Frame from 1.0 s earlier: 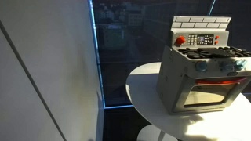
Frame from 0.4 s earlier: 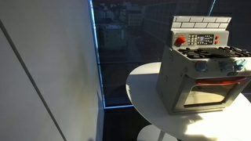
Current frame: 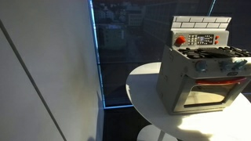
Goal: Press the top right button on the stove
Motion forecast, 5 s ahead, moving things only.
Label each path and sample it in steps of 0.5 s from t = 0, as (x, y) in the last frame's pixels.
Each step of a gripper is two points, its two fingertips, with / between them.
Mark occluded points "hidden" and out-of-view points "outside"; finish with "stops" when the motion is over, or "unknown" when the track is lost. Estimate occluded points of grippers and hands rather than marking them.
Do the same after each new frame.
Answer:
black robot gripper: outside outside (245, 32)/(249, 33) (240, 33)/(249, 35) (237, 34)/(249, 36) (236, 36)/(249, 37) (233, 38)/(249, 40) (229, 39)/(249, 40) (224, 39)/(244, 40) (220, 40)/(241, 41) (218, 39)/(238, 40)

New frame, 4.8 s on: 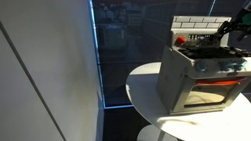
black robot gripper: (219, 40)/(239, 40) (218, 39)/(238, 40) (217, 39)/(237, 39) (217, 39)/(237, 39) (216, 38)/(237, 39) (217, 39)/(238, 39) (220, 40)/(241, 40) (225, 41)/(247, 41) (235, 42)/(249, 42) outside outside

